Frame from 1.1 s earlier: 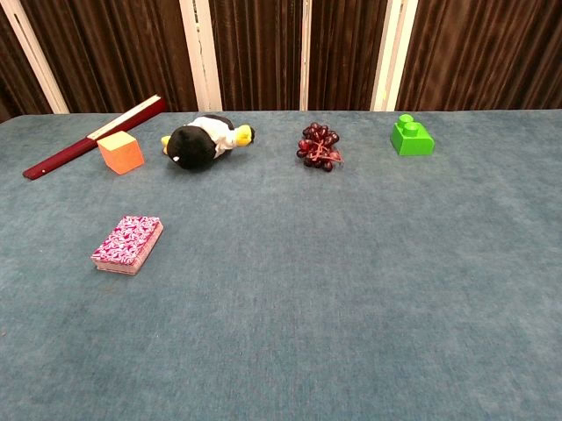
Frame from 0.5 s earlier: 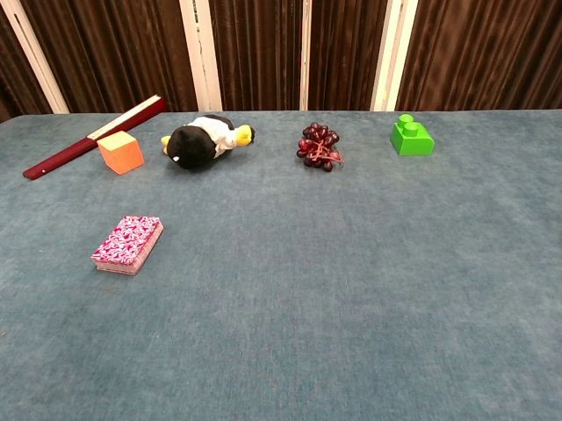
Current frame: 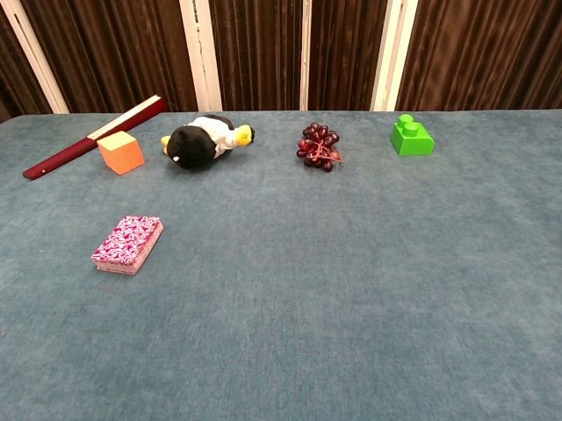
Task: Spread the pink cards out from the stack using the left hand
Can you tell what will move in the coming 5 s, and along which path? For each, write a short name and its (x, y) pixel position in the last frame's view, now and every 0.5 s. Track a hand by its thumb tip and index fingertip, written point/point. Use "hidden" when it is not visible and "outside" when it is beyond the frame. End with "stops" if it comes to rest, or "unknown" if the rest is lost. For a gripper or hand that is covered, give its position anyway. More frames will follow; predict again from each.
pink patterned card packet: (127, 240) (127, 240) (127, 240) (129, 241) (131, 243) (141, 222) (191, 249) (197, 288) stops
left robot hand: outside (44, 243)/(90, 172) (78, 257)/(120, 193) (106, 268)/(143, 212) (116, 270)/(148, 218) (128, 249)/(157, 197) (173, 279)/(208, 219) (173, 299)/(217, 227) (129, 273)/(171, 200) (105, 268)/(144, 202) (117, 278)/(151, 219)

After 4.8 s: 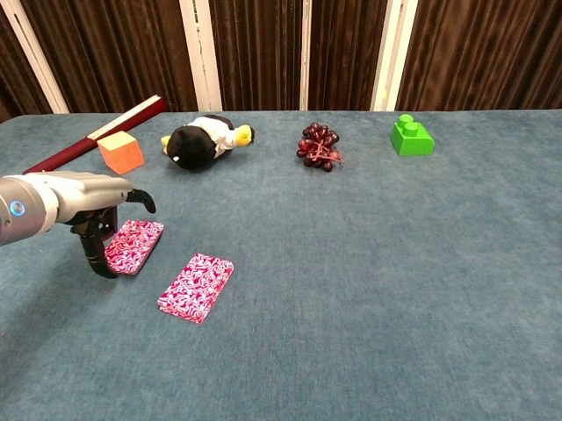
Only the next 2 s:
pink patterned card packet: (128, 246) (127, 247) (127, 245) (89, 285) (66, 310)
left robot hand: (115, 276)/(153, 211) (121, 277)/(152, 223) (119, 275)/(152, 219) (70, 322)/(124, 256) (40, 351)/(107, 278)

